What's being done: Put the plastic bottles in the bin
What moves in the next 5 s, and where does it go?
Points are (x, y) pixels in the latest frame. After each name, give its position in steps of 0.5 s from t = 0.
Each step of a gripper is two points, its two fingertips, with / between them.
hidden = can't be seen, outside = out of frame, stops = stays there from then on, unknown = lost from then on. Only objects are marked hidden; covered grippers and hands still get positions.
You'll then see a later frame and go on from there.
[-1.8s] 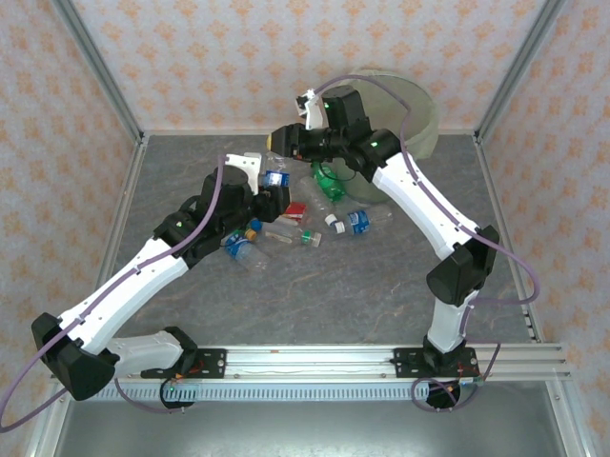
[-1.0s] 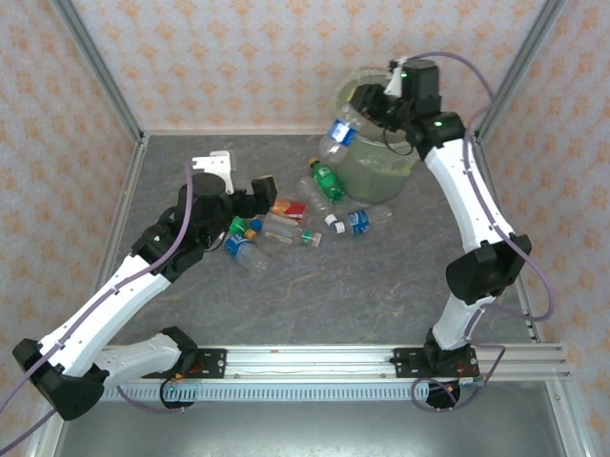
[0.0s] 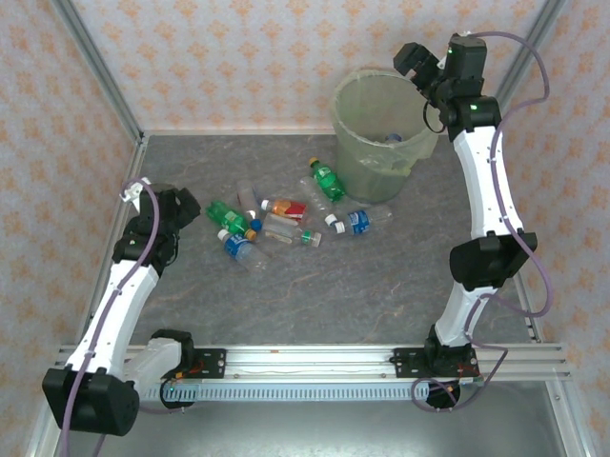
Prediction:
green bottle with yellow cap: hidden (158, 252) (162, 254) (166, 256) (169, 258) (169, 259) (168, 260) hidden hidden hidden (288, 150)
robot's left gripper: (150, 221)/(182, 199) (127, 241)/(150, 214) (133, 258)/(154, 231) (159, 266)/(178, 238) (173, 270)/(190, 248) (167, 273)/(186, 249) (168, 272)/(184, 250) (173, 271)/(180, 261) (185, 227)/(194, 218) (252, 183)/(266, 181) (286, 175)/(299, 177)
robot's right gripper: (402, 57)/(429, 80) (351, 66)/(381, 81) (337, 72)/(368, 84) (336, 72)/(368, 84) (333, 79)/(364, 90) (330, 80)/(361, 91) (330, 80)/(361, 91) (327, 81)/(358, 92) (320, 90)/(349, 101) (314, 93)/(338, 102) (294, 107)/(316, 113)

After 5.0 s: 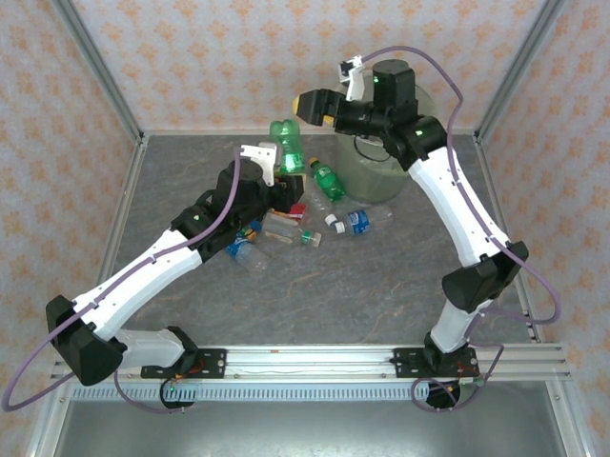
green bottle with yellow cap: (288, 150) (293, 154) (307, 144) (367, 99) (374, 115) (372, 142) hidden hidden hidden hidden hidden
blue-label water bottle with white cap: (244, 251) (244, 251) (244, 251) (244, 251) (244, 251) (244, 251) (244, 251) (244, 251) hidden hidden (264, 189)
robot's left gripper: (285, 175)/(299, 177) (289, 175)/(302, 177) (277, 173)/(312, 178) (240, 179)/(276, 175) (220, 209)/(251, 193) (223, 247)/(248, 227) (237, 264)/(260, 245) (243, 267)/(264, 250) (244, 264)/(258, 252) (245, 238)/(261, 230) (263, 197)/(281, 197)
robot's right gripper: (295, 107)/(317, 113) (275, 138)/(294, 140) (287, 133)/(302, 136) (373, 64)/(388, 76) (381, 65)/(407, 84) (383, 67)/(413, 87) (375, 64)/(407, 83) (369, 70)/(402, 88) (366, 71)/(398, 89) (342, 79)/(371, 92) (285, 121)/(304, 122)

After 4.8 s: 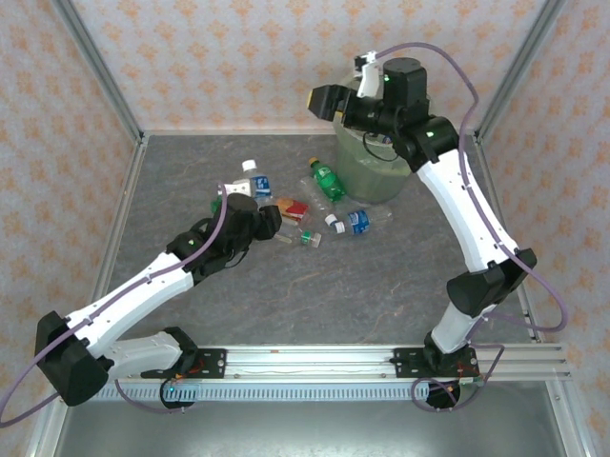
blue-label water bottle with white cap: (259, 191) (271, 185) (283, 177) (295, 164) (355, 121) (385, 95) (361, 113) (354, 118) stops
robot's left gripper: (256, 213)/(274, 211) (271, 193)/(289, 196) (276, 195)/(294, 199) (265, 190)/(301, 197) (241, 191)/(277, 190) (234, 192)/(270, 189) (233, 195)/(270, 191) (225, 204)/(259, 194) (222, 227)/(243, 210) (238, 240)/(254, 224) (241, 240)/(254, 227)
robot's right gripper: (309, 100)/(331, 105) (267, 144)/(284, 144) (269, 148)/(280, 149) (279, 141)/(287, 141) (370, 84)/(377, 90) (410, 52)/(418, 58) (364, 75)/(393, 90) (371, 65)/(402, 81) (355, 68)/(387, 82) (362, 60)/(397, 74) (362, 65)/(396, 79)

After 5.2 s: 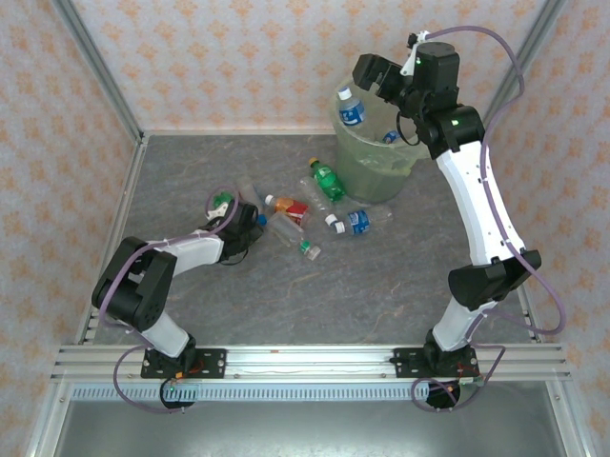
green bottle with yellow cap: (233, 214) (227, 197) (266, 152) (284, 147) (285, 147) (320, 120) (382, 91) (388, 97) (378, 111) (370, 123) (373, 131)
robot's left gripper: (243, 237)/(253, 228) (236, 222)/(243, 217) (264, 186)/(273, 185) (280, 177)/(288, 178) (279, 178)/(290, 180) (259, 171)/(294, 175) (239, 171)/(275, 168) (225, 177)/(261, 170) (224, 178)/(261, 171) (224, 180)/(260, 173) (226, 183)/(261, 175)
robot's right gripper: (362, 65)/(396, 79) (353, 70)/(386, 82) (313, 81)/(340, 89) (271, 119)/(292, 122) (272, 129)/(285, 131) (304, 103)/(316, 109) (391, 65)/(404, 76) (404, 62)/(419, 73) (376, 86)/(392, 93) (358, 91)/(392, 101) (360, 87)/(395, 97)

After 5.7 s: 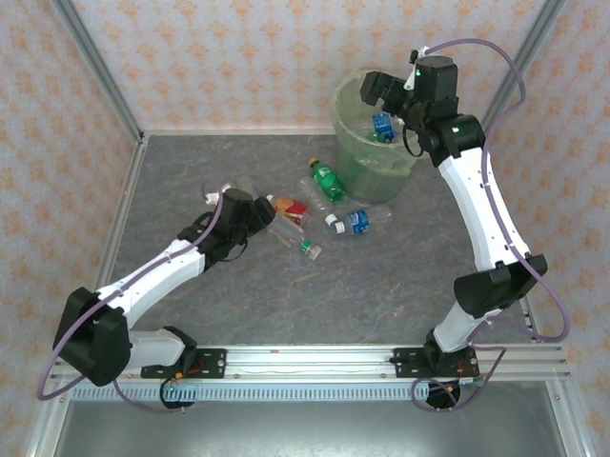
square clear bottle with green neck band: (293, 236) (293, 236) (293, 236) (291, 235) (286, 232) (283, 223) (285, 202) (290, 190) (295, 189) (301, 181) (309, 174)
robot's left gripper: (244, 223)/(266, 208) (287, 254)/(307, 240) (305, 254)/(321, 241) (301, 258)/(315, 246) (291, 260)/(305, 251) (290, 254)/(299, 249) (285, 231)/(297, 230) (285, 213)/(298, 215) (290, 215)/(301, 218) (296, 206)/(307, 210) (295, 205)/(312, 211)
robot's right gripper: (370, 83)/(406, 94) (371, 101)/(405, 114) (382, 112)/(416, 125) (383, 118)/(417, 131) (381, 118)/(415, 130) (367, 117)/(398, 129) (326, 118)/(350, 125) (280, 147)/(304, 148) (279, 153)/(304, 152) (284, 162)/(306, 161) (291, 159)/(306, 158)

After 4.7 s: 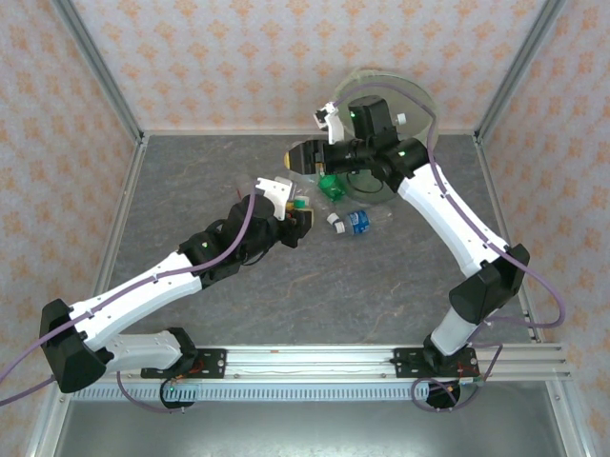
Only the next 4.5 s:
square clear bottle with green neck band: (303, 179) (314, 171) (368, 99) (379, 105) (391, 110) (396, 120) (395, 130) stops
robot's left gripper: (298, 207)/(309, 211) (286, 201)/(319, 211) (264, 191)/(299, 198) (255, 192)/(290, 197) (247, 192)/(283, 194) (243, 191)/(280, 192) (231, 198)/(261, 189) (241, 216)/(259, 207) (250, 219)/(265, 212) (254, 217)/(261, 213)
robot's right gripper: (286, 162)/(304, 160) (301, 147)/(317, 149) (368, 70)/(386, 79) (405, 61)/(427, 70) (418, 70)/(447, 81) (410, 68)/(446, 81) (394, 63)/(431, 77) (381, 63)/(420, 76) stops

